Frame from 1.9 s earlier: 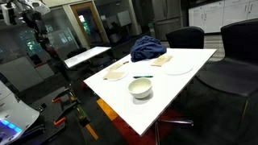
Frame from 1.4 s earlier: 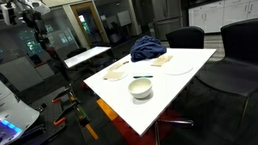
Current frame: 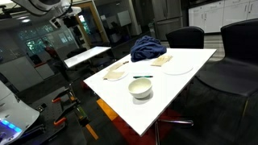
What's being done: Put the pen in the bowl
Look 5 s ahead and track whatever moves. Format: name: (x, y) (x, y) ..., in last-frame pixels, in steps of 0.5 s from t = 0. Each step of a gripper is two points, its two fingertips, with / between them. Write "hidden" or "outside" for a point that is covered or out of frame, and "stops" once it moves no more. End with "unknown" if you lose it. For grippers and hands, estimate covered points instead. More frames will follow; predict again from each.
gripper: (84, 43)/(83, 44) (96, 44)/(97, 42) (107, 46)/(109, 43) (115, 49)/(118, 45) (121, 54)/(125, 48) (125, 60)/(129, 52) (129, 65)/(133, 57) (134, 71)/(138, 62) (138, 73)/(142, 64) (141, 75)/(144, 67) (143, 77)/(145, 70)

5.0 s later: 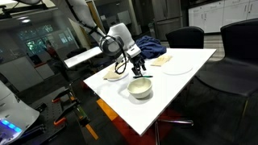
green pen: (143, 77) (144, 75) (142, 70) (136, 65) (132, 66) (129, 67) (130, 69) (135, 74) (140, 80) (143, 84) (144, 87)
gripper: (143, 77)/(145, 70) (145, 77)/(146, 75) (144, 71)/(144, 69) (136, 66)/(137, 65) (129, 67)/(129, 66) (129, 67)/(131, 66) (130, 69)/(131, 68) (134, 76)/(135, 75) (140, 80)/(141, 79) (142, 82)/(146, 77) (139, 79)/(146, 70)

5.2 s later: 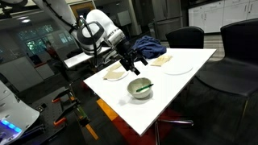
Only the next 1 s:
gripper: (140, 74)/(147, 65) (137, 56)/(140, 50) (127, 45)/(127, 40)

